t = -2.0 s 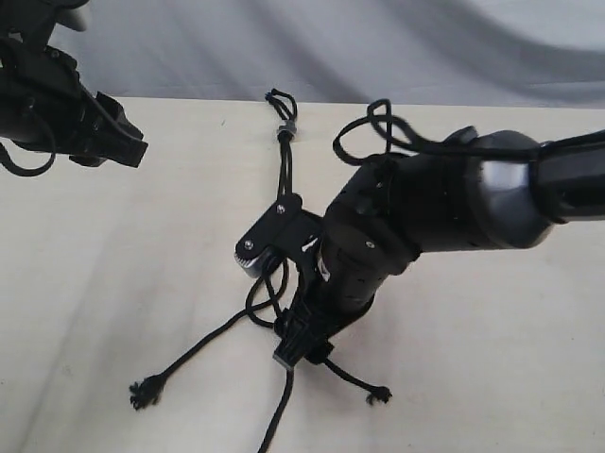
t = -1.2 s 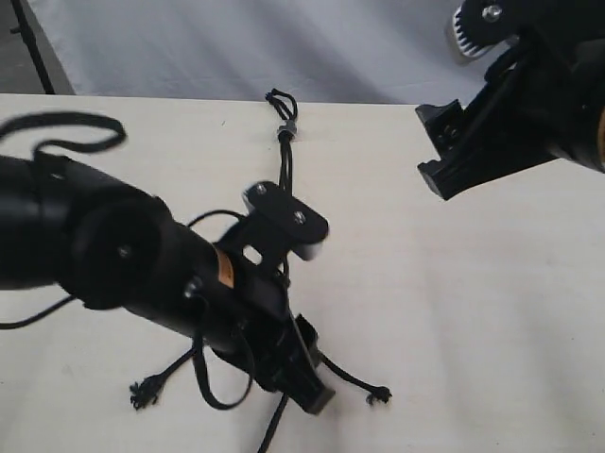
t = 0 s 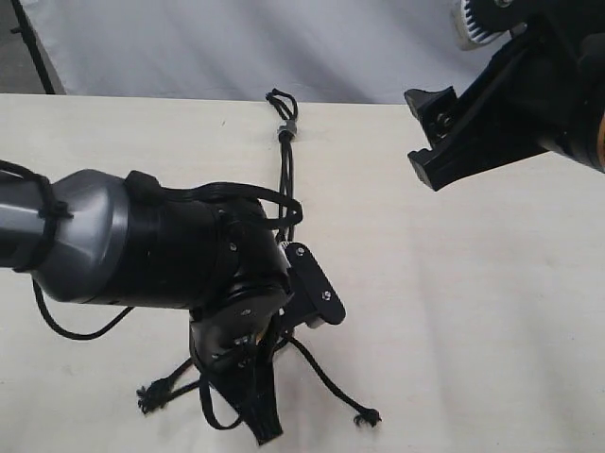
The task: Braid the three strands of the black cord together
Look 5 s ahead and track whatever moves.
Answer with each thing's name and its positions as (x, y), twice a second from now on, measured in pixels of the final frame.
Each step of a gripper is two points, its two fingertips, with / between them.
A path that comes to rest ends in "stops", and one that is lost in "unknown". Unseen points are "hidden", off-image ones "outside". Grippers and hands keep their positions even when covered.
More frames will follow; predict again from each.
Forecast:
black three-strand cord: (272, 296) (261, 285) (268, 288) (280, 294) (291, 300) stops
robot's left gripper: (235, 374)/(236, 376) (196, 314)/(197, 315) (239, 395)/(240, 397) (269, 379)/(270, 382) (263, 362)/(279, 399) (238, 251)/(243, 258) (116, 66)/(117, 67) outside outside outside outside

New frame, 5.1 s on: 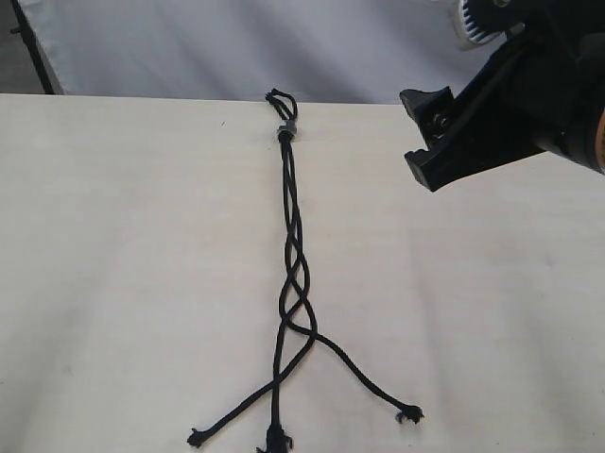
robot's right gripper: (410, 98)/(504, 33) (410, 98)/(504, 33) (410, 98)/(504, 33) (409, 98)/(503, 33) (409, 98)/(503, 33) (327, 241)/(401, 177) (388, 339)/(453, 285) outside outside outside outside

